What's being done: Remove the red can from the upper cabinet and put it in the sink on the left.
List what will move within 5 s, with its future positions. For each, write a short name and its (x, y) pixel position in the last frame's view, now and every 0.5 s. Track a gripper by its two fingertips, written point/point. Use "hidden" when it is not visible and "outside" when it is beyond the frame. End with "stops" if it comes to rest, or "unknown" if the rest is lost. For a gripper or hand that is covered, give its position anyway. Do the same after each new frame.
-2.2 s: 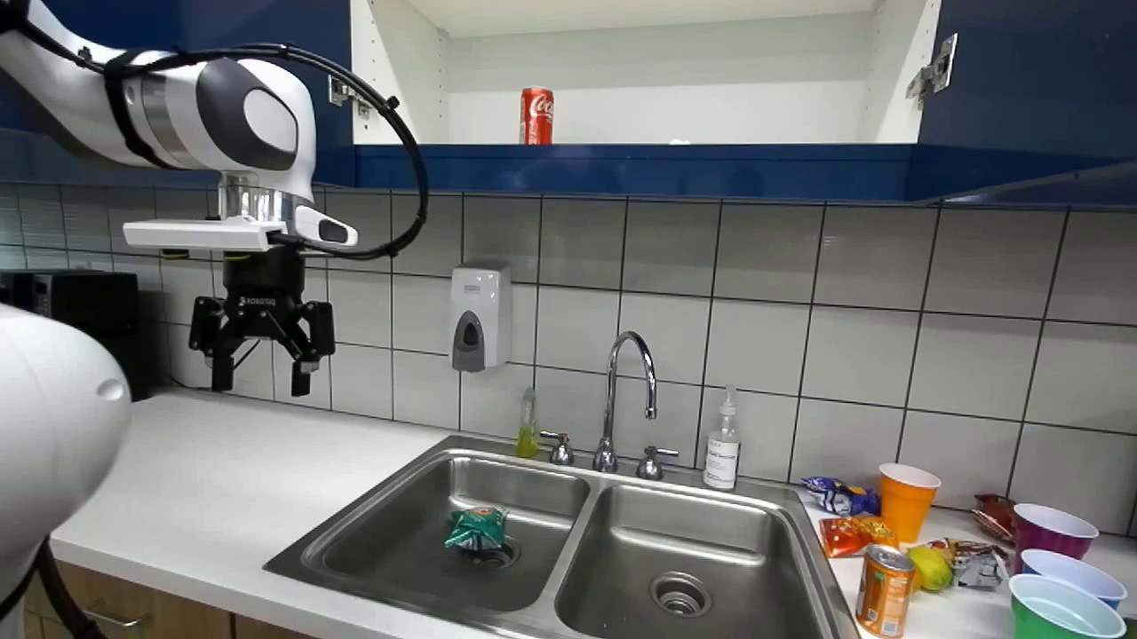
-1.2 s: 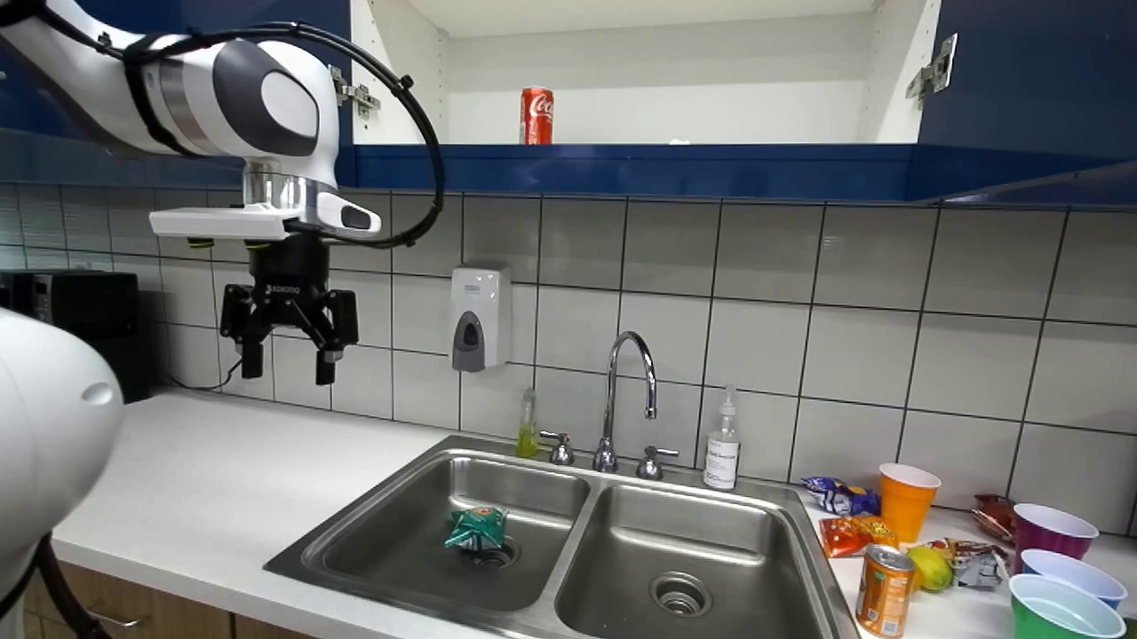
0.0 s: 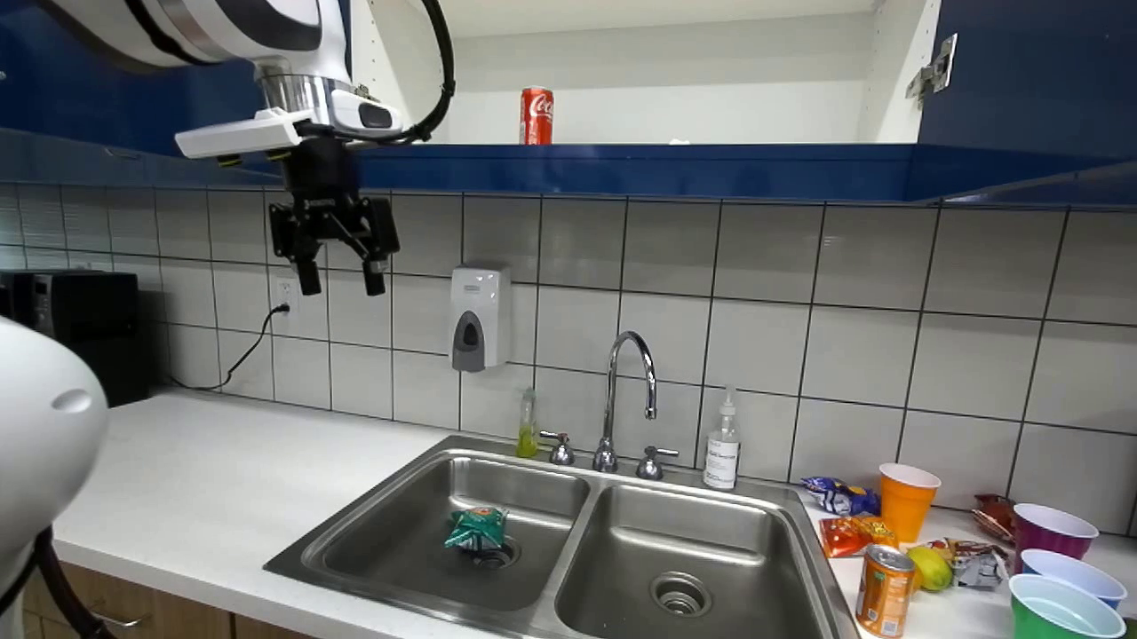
gripper: (378, 294)/(316, 295) (393, 245)/(333, 250) (418, 196)/(359, 206) (442, 150)/(384, 163) (476, 112)/(420, 126) (504, 97)/(450, 112) (525, 104)/(474, 119) (534, 106)/(485, 120) (542, 107)/(494, 120) (546, 106)/(500, 119) (548, 106)/(503, 118)

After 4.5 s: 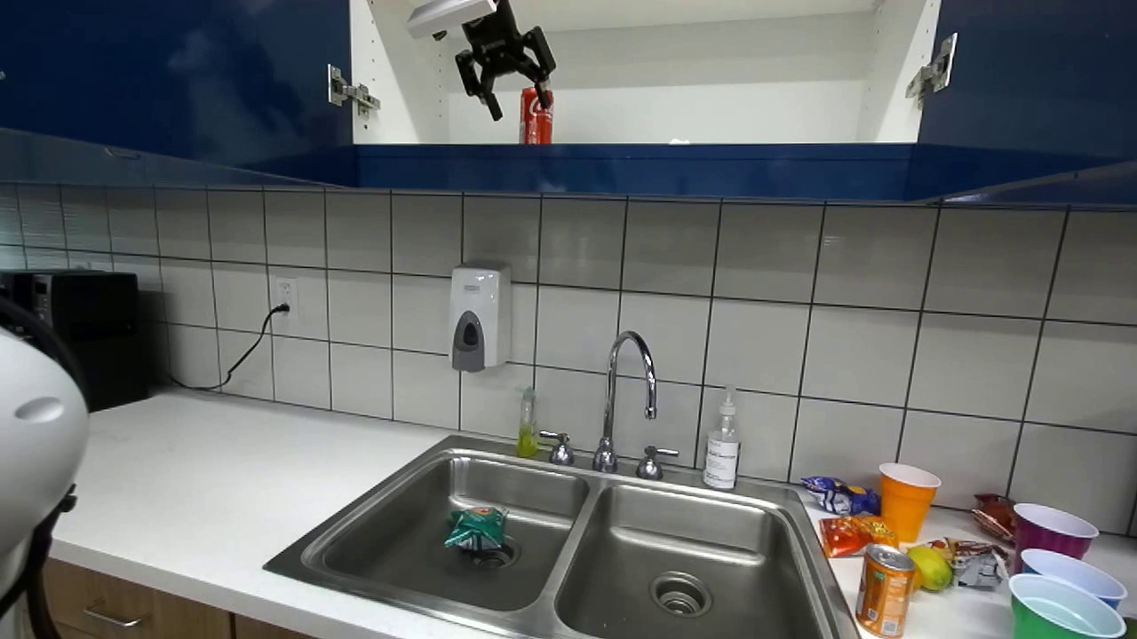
gripper: (546, 106)/(500, 119) (548, 106)/(504, 118) (552, 112)/(508, 123) (555, 118)/(512, 129) (557, 120)/(514, 131) (558, 120)/(515, 131) (554, 128)/(525, 135) (554, 128)/(526, 135) (552, 127)/(523, 134) (551, 119)/(522, 126) (549, 115)/(520, 122)

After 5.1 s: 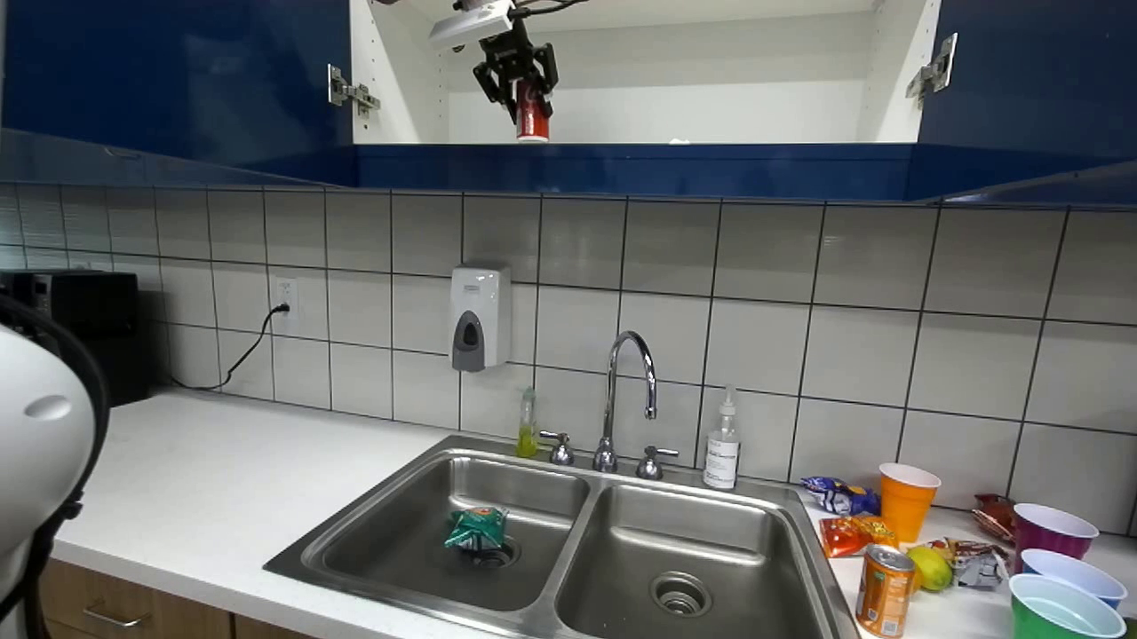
red Coca-Cola can: (531, 108) (527, 106) (522, 103) (515, 94) (508, 85) (487, 96) (466, 107) (449, 122) (447, 155) (445, 188) (445, 218)
gripper: (549, 115)/(520, 122) (546, 113)/(517, 120) (542, 109)/(512, 117) (536, 91)/(505, 100) (527, 89)/(496, 99) (509, 92)/(476, 102) (485, 103)/(451, 114) (472, 124)/(437, 136) (468, 157)/(432, 167) (467, 197)/(431, 206) (467, 224)/(431, 232)

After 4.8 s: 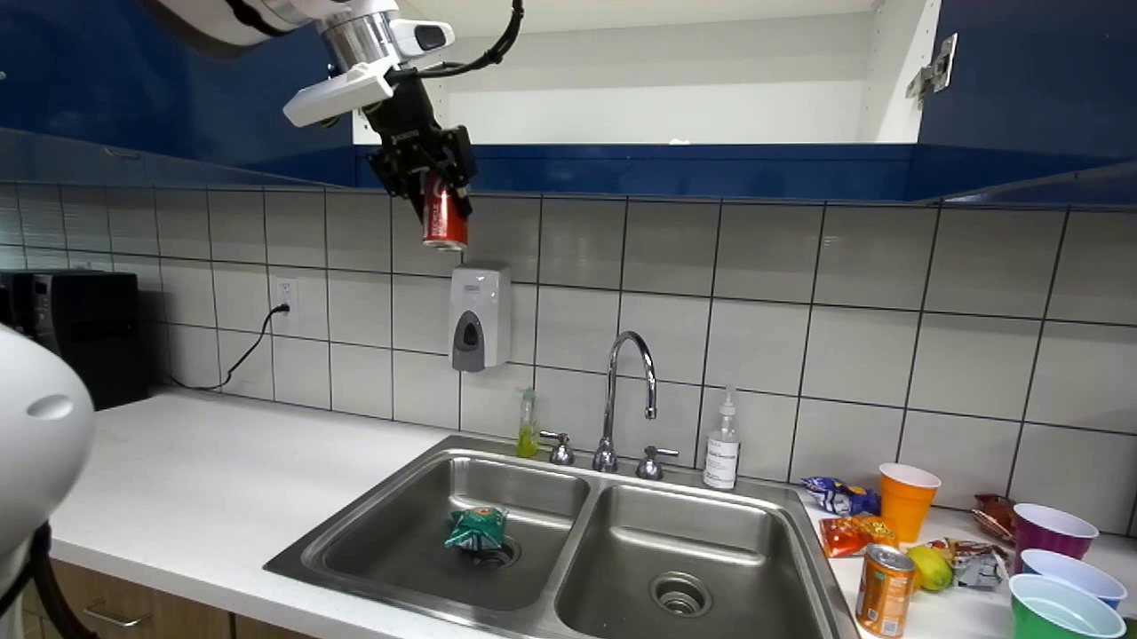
red Coca-Cola can: (444, 208) (446, 234) (451, 273) (456, 313) (460, 344) (468, 386) (473, 422) (479, 447) (486, 472) (492, 496) (492, 513)
gripper: (467, 214)/(431, 222) (468, 239)/(432, 246) (473, 280)/(437, 285) (476, 318)/(440, 321) (480, 350)/(445, 352) (485, 392)/(451, 392) (489, 426)/(455, 425) (505, 456)/(472, 456) (509, 484)/(477, 483) (508, 494)/(477, 494) (507, 510)/(477, 508)

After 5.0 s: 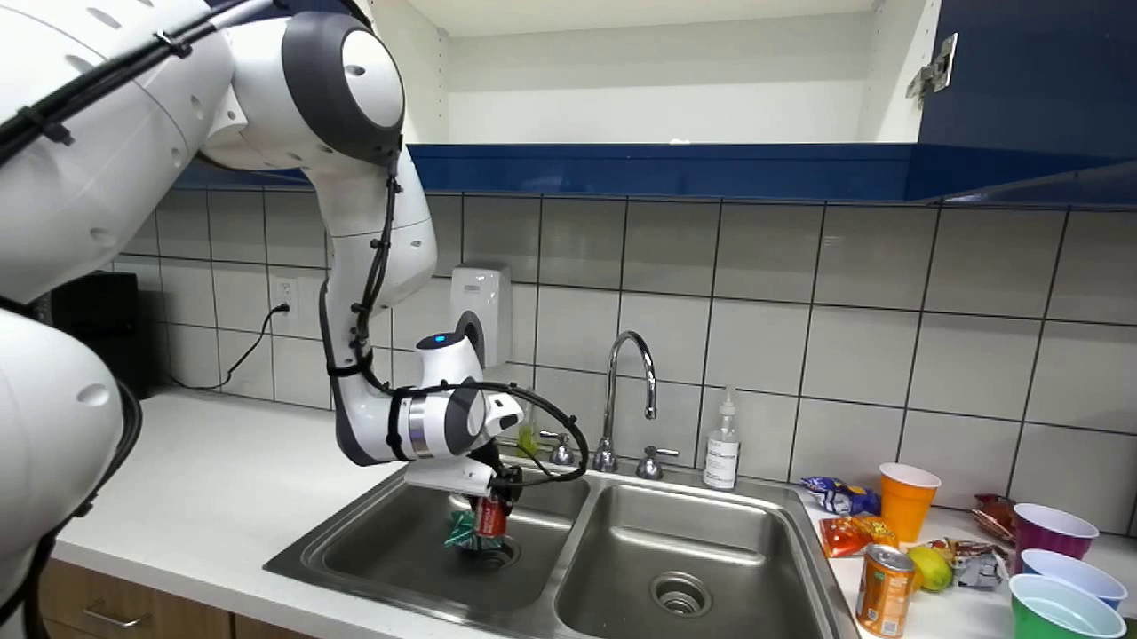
red Coca-Cola can: (492, 513) (488, 532) (484, 542) (480, 548) (480, 546) (481, 542) (480, 551) (481, 554) (482, 557) stops
gripper: (507, 510)/(477, 508) (501, 529)/(472, 525) (499, 543)/(469, 539) (494, 550)/(464, 546) (494, 545)/(465, 541) (494, 539)/(465, 535) (494, 552)/(464, 549) (495, 560)/(465, 558) (496, 558)/(467, 555) (496, 562)/(467, 559) (495, 568)/(466, 565)

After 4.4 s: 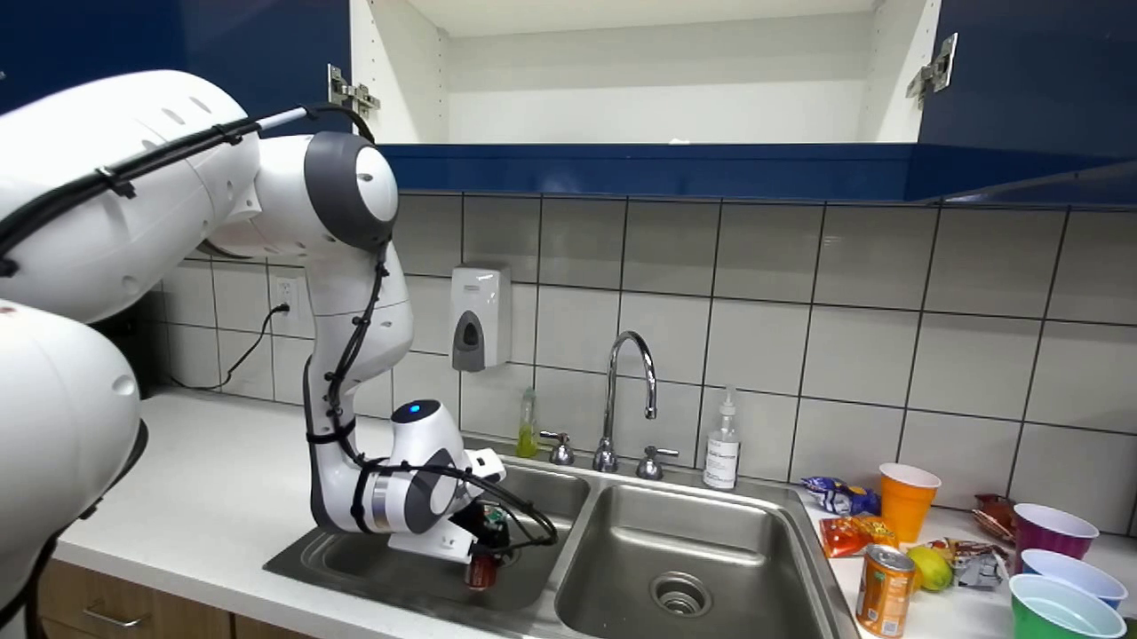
gripper: (496, 561)/(467, 558) (496, 566)/(466, 564) (498, 570)/(462, 567) (499, 572)/(456, 569) (500, 567)/(457, 565) (500, 552)/(455, 550) (497, 535)/(451, 533) (488, 523)/(439, 522) (473, 507)/(422, 507) (473, 487)/(421, 491) (471, 481)/(417, 484)

